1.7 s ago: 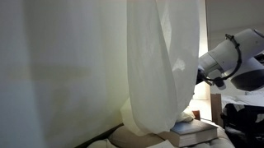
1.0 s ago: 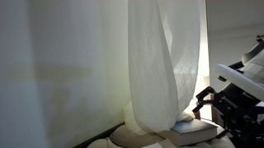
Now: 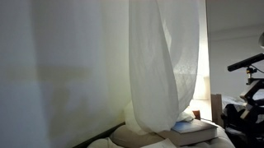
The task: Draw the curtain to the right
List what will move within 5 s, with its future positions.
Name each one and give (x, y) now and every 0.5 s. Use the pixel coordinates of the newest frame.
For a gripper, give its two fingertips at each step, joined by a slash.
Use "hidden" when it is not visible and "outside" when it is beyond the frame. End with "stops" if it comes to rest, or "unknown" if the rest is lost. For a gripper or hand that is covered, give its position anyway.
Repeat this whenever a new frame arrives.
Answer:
gripper: outside/(249, 121) outside/(244, 124) outside outside outside/(262, 141) (226, 127)/(186, 66) (158, 67)/outside (147, 62)/outside outside outside (106, 13)/outside

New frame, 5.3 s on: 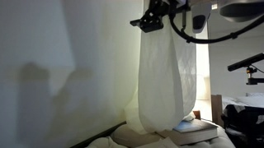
sheer white curtain: (166, 67) (175, 70) (177, 71) (177, 71) (174, 70) (174, 68) (177, 64) (184, 61) (193, 61) (198, 61) (198, 61)
gripper: (131, 23)/outside (156, 33)/(161, 12) (161, 38)/(166, 16) (159, 42)/(162, 18) (156, 43)/(157, 23) (152, 30)/(155, 14) (165, 30)/(171, 19) (182, 41)/(188, 32) (190, 43)/(199, 35) (194, 45)/(204, 36) (194, 45)/(204, 36)

